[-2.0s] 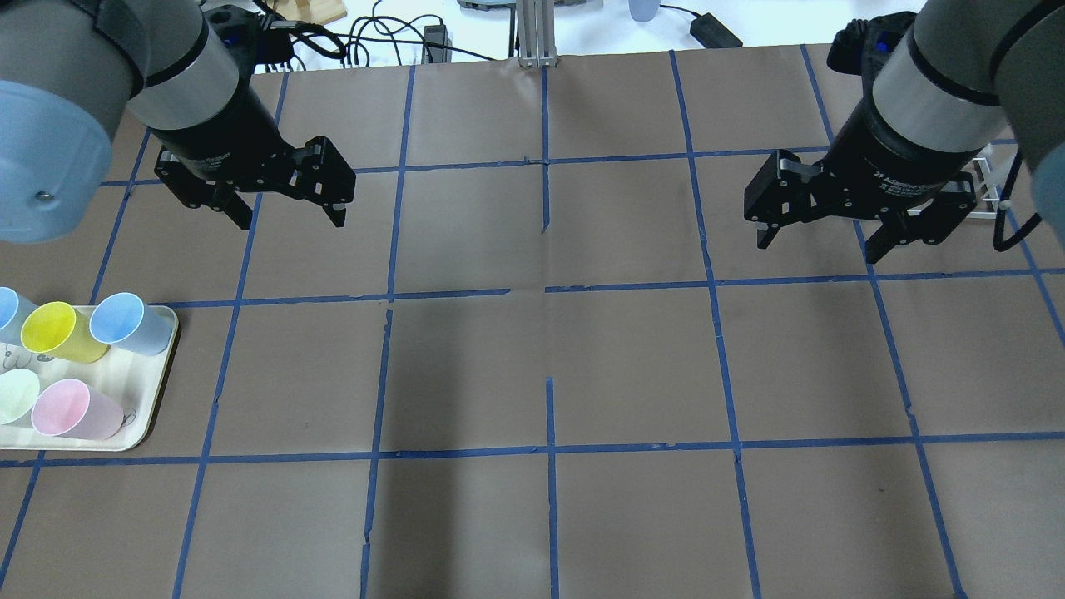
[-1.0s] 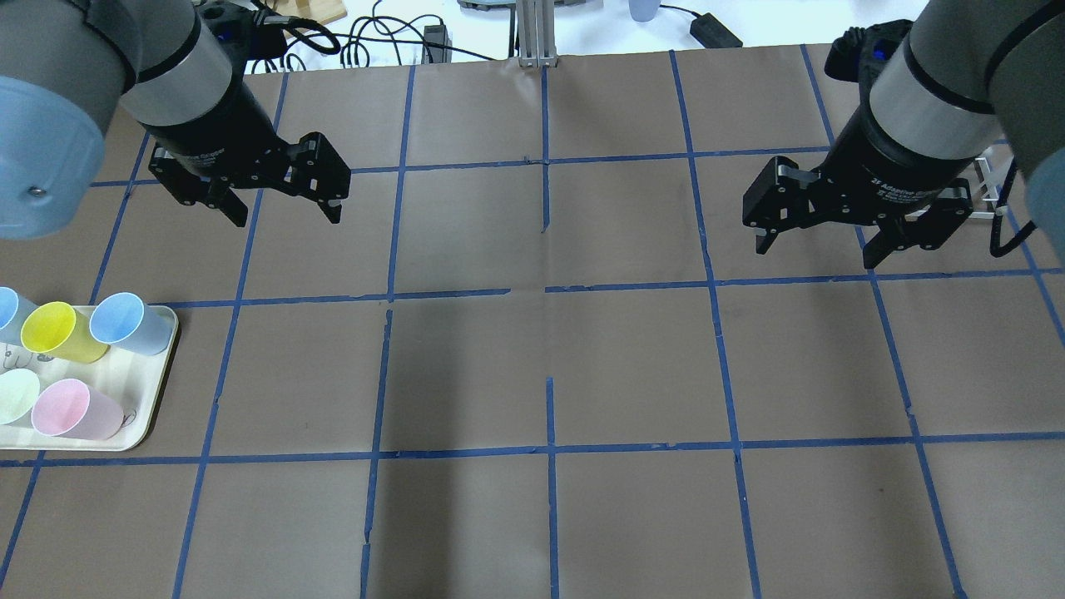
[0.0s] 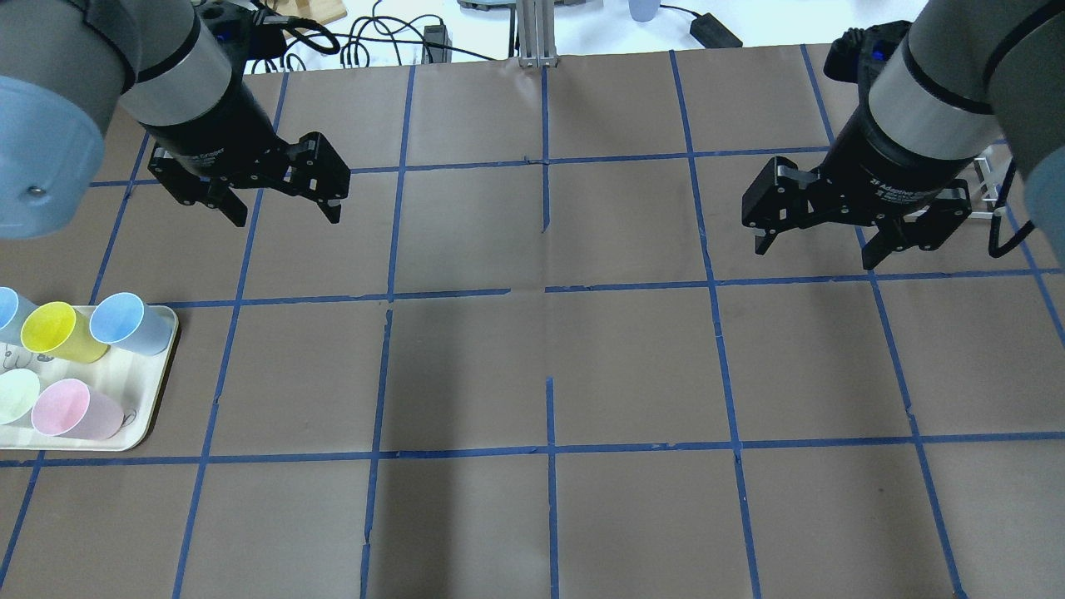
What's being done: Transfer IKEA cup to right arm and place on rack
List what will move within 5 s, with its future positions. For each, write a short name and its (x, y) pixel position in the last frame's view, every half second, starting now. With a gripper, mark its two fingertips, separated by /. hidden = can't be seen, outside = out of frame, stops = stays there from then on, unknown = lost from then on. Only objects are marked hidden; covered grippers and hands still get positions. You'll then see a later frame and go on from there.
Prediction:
robot's left gripper: (249, 220)/(334, 216) (248, 220)/(334, 216) (249, 220)/(334, 216) (244, 220)/(328, 216) (142, 223)/(218, 230) (11, 268)/(70, 287) outside outside outside/(8, 398) (3, 380)/(17, 409) (16, 389)/(24, 404)
robot's right gripper: (764, 246)/(861, 260) (765, 247)/(862, 261) (764, 249)/(861, 263) (769, 250)/(866, 264) (762, 252)/(857, 268) (702, 219)/(784, 247) (682, 123)/(735, 184) (658, 64)/(690, 140) (643, 35)/(662, 117) (627, 63)/(636, 146) (602, 75)/(611, 156)

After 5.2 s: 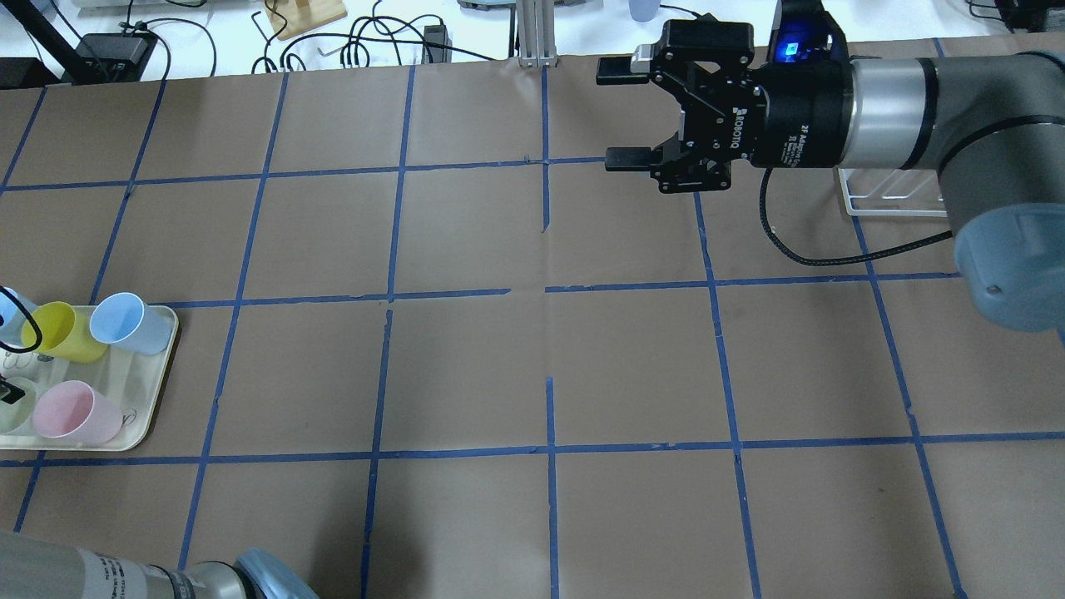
white plastic cup: (23, 401) (16, 398) (5, 381) (31, 340) (150, 269) (288, 196) (411, 134) (496, 145) (520, 155) stops
robot's left gripper: (19, 394)/(21, 398) (8, 388)/(9, 390) outside outside (141, 272)/(141, 273) (284, 196)/(284, 195) (411, 157)/(410, 155) (489, 172)/(489, 170) (512, 183)/(512, 181) stops
robot's right gripper: (597, 76)/(605, 156) (584, 78)/(589, 155) (591, 77)/(589, 155) (604, 78)/(600, 157) (592, 84)/(590, 171) (580, 90)/(581, 178) (578, 91)/(578, 173) (578, 92)/(573, 174) (575, 87)/(570, 174) (557, 99)/(555, 183) (551, 108)/(550, 176)

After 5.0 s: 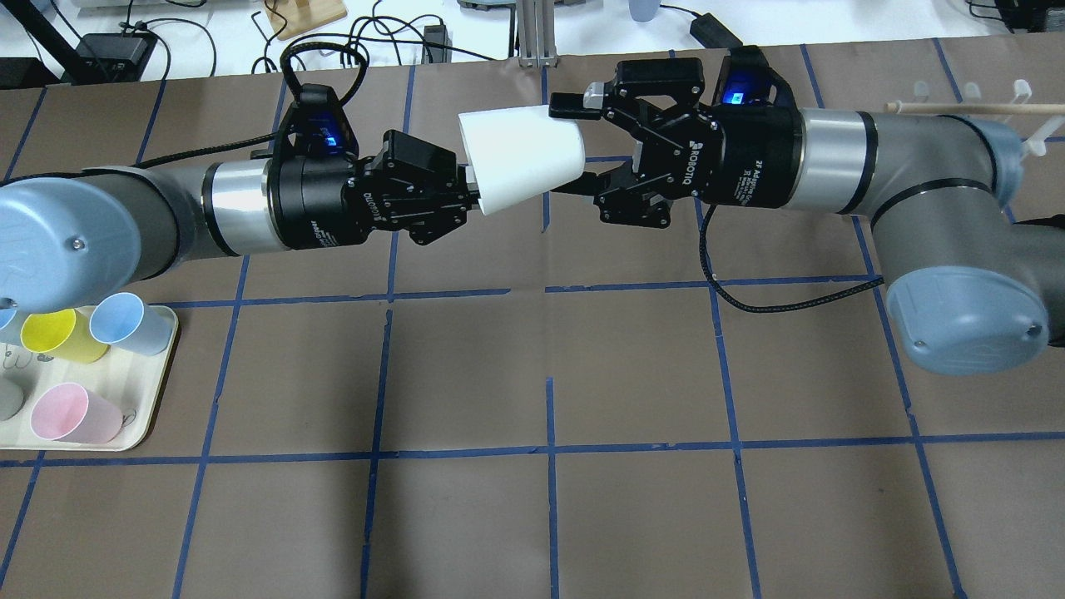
white plastic cup: (521, 156) (518, 152) (538, 133) (587, 98) (644, 107) (708, 158) (789, 201) (858, 189) (908, 170) (950, 151) (953, 144)
robot's left gripper: (519, 186)/(518, 184) (515, 204)/(512, 164) (495, 198)/(489, 131) (408, 209)/(426, 133) (322, 258)/(383, 221) (287, 264)/(368, 250) (277, 257)/(363, 248) (273, 254)/(356, 256) (273, 235)/(356, 238) (274, 231)/(358, 225) (271, 230)/(355, 223)
robot's right gripper: (551, 108)/(550, 176) (551, 106)/(550, 168) (569, 91)/(566, 154) (623, 52)/(613, 122) (672, 63)/(672, 126) (720, 117)/(747, 163) (787, 170)/(832, 192) (848, 172)/(900, 171) (904, 133)/(956, 121) (950, 127)/(1000, 113) (946, 124)/(995, 110)

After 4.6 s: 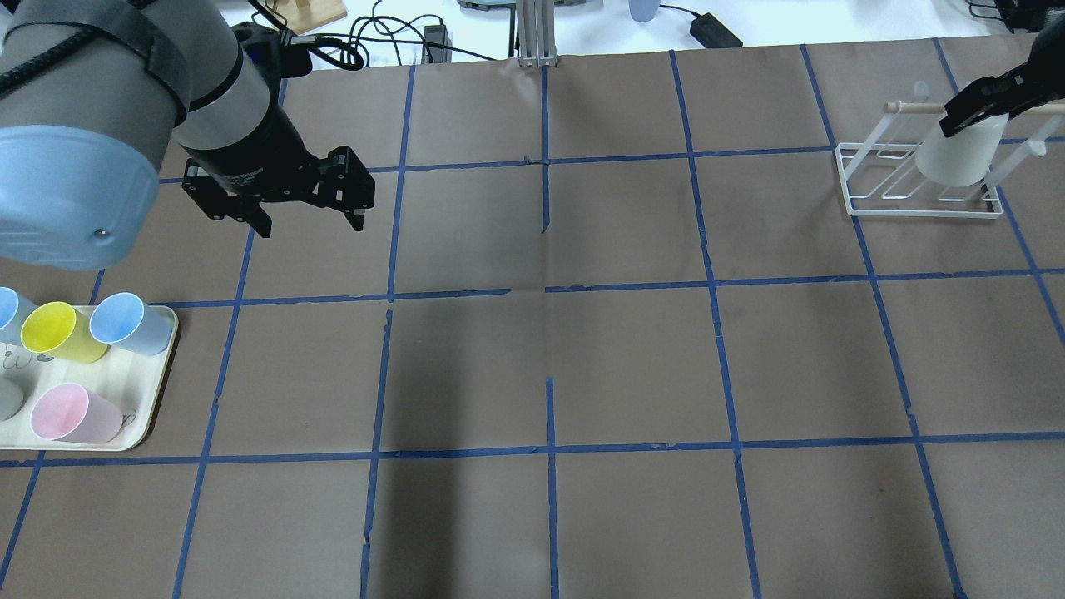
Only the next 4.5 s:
white plastic cup: (960, 146) (951, 143) (944, 143) (931, 148) (929, 159) (923, 166) (917, 172) stops
robot's right gripper: (950, 126)/(1001, 113) (943, 124)/(992, 111) (934, 128)/(980, 115) (924, 131)/(969, 119) (923, 138)/(966, 128) (920, 148)/(962, 139) (918, 146)/(978, 135) (908, 150)/(978, 147) (859, 185)/(943, 188) (827, 258)/(921, 267)

